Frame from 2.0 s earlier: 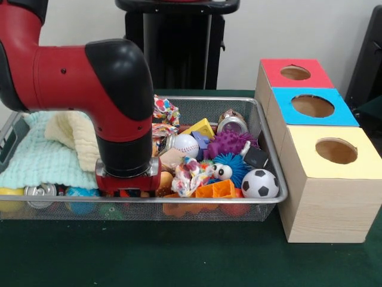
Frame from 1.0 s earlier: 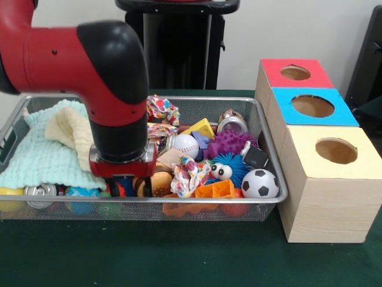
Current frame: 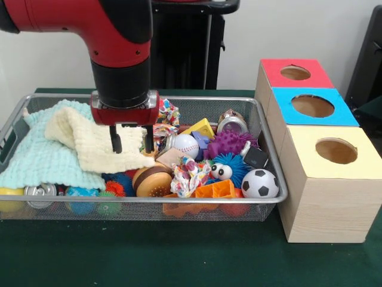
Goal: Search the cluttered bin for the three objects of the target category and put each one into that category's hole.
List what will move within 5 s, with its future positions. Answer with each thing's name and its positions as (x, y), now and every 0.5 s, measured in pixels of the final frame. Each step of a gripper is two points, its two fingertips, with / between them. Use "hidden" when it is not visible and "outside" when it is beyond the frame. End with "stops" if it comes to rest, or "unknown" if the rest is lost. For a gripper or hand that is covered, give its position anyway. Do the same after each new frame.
cream cloth: (97, 143) (98, 145) (100, 147) (101, 148) (102, 148) (105, 148) (121, 148) (144, 145) (161, 142) (178, 138) (188, 132)
crumpled polka-dot paper: (190, 176) (189, 177) (189, 177) (188, 177) (188, 177) (187, 178) (190, 176) (205, 168) (211, 159) (216, 153) (215, 147)
toy hamburger: (153, 182) (151, 182) (149, 184) (147, 187) (148, 188) (149, 187) (152, 187) (159, 185) (165, 184) stops
wooden box with blue top: (307, 133) (307, 133) (307, 133) (307, 133) (307, 133) (307, 133) (307, 133) (307, 133) (307, 133) (309, 132) (316, 130)
wooden box with yellow top: (329, 183) (329, 183) (329, 183) (329, 183) (329, 183) (329, 183) (329, 183) (329, 183) (329, 183) (331, 182) (338, 180)
wooden box with red top: (291, 96) (291, 96) (291, 96) (291, 96) (291, 96) (291, 96) (291, 96) (291, 96) (291, 96) (293, 95) (300, 93)
gripper: (142, 152)/(118, 153) (156, 161)/(134, 163) (150, 168)/(128, 170) (141, 179)/(141, 179) (145, 183)/(145, 183) (151, 182)/(151, 182) (168, 177)/(168, 177) (208, 167)/(208, 167) (219, 153)/(219, 153) (245, 140)/(245, 140) (251, 132)/(251, 132)

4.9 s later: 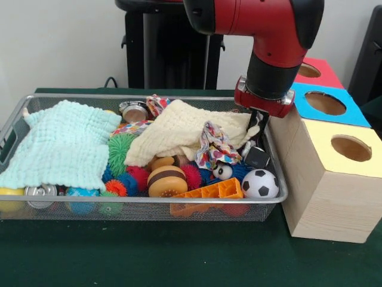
cream cloth: (188, 132) (188, 133) (187, 133) (181, 134) (178, 133) (182, 132) (186, 131) (192, 137) (194, 139) (194, 139) (191, 140)
crumpled polka-dot paper: (215, 147) (215, 145) (214, 146) (214, 153) (214, 155) (214, 159) (210, 172) stops
crumpled polka-dot paper: (161, 108) (169, 106) (169, 106) (170, 106) (171, 106) (170, 106) (171, 107) (168, 109) (164, 112) stops
wooden box with blue top: (316, 130) (317, 129) (313, 131) (309, 132) stops
wooden box with yellow top: (338, 180) (339, 179) (335, 181) (331, 182) stops
wooden box with red top: (300, 93) (301, 93) (297, 94) (293, 95) stops
gripper: (251, 132)/(251, 132) (252, 130)/(252, 130) (245, 129)/(245, 129) (225, 120)/(225, 120) (214, 110)/(214, 110) (226, 106)/(226, 106) (231, 108)/(231, 108) (234, 119)/(230, 117) (240, 128)/(219, 120) (220, 138)/(200, 129) (168, 148)/(151, 139)

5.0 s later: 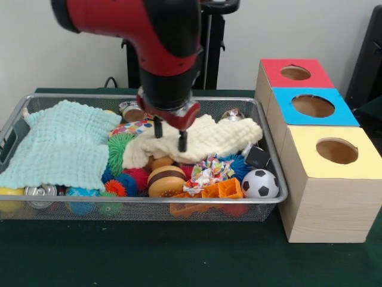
cream cloth: (191, 140) (177, 143) stops
gripper: (174, 147)/(157, 138) (143, 165)/(126, 157) (148, 171)/(129, 167) (149, 172)/(131, 168) (158, 163)/(138, 160) (189, 136)/(168, 134) (193, 116)/(171, 114) (178, 116)/(156, 113) (149, 118)/(128, 114) (113, 110)/(93, 104) (91, 115)/(72, 109)

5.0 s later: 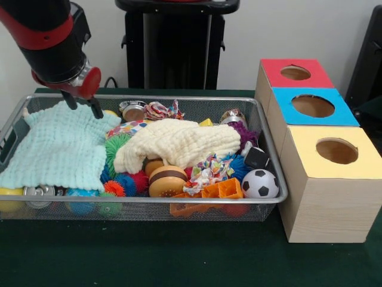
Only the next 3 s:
gripper: (91, 115)/(72, 109) (86, 120)/(67, 114) (87, 125)/(68, 119) (84, 140)/(64, 134) (98, 145)/(79, 140) (117, 147)/(98, 144) (121, 150)/(101, 146)

